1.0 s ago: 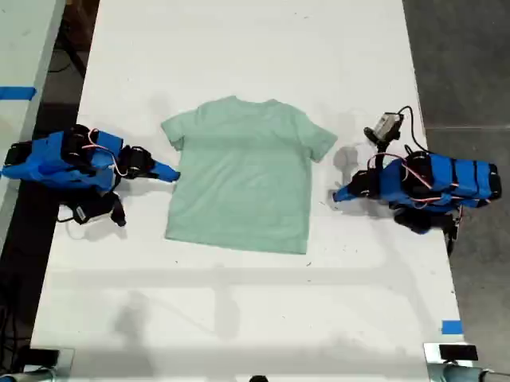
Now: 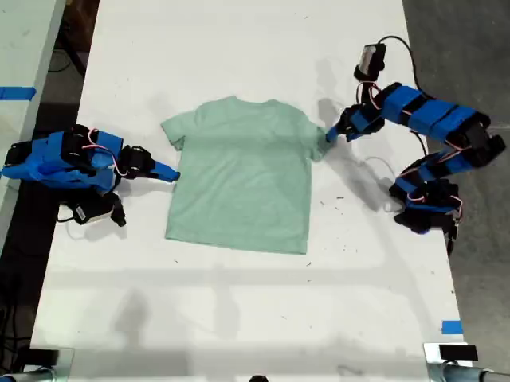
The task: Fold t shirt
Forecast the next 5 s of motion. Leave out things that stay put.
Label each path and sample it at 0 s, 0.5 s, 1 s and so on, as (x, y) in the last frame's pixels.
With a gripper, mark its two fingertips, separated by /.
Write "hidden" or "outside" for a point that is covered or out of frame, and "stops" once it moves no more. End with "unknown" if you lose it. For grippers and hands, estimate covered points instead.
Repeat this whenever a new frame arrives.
mint green t-shirt: (243, 174) (248, 173) (256, 172) stops
robot's right gripper: (343, 135)/(356, 137) (339, 134)/(341, 134) (279, 129)/(280, 128) (305, 109)/(306, 109) (327, 169)/(328, 169) (339, 182)/(341, 182) stops

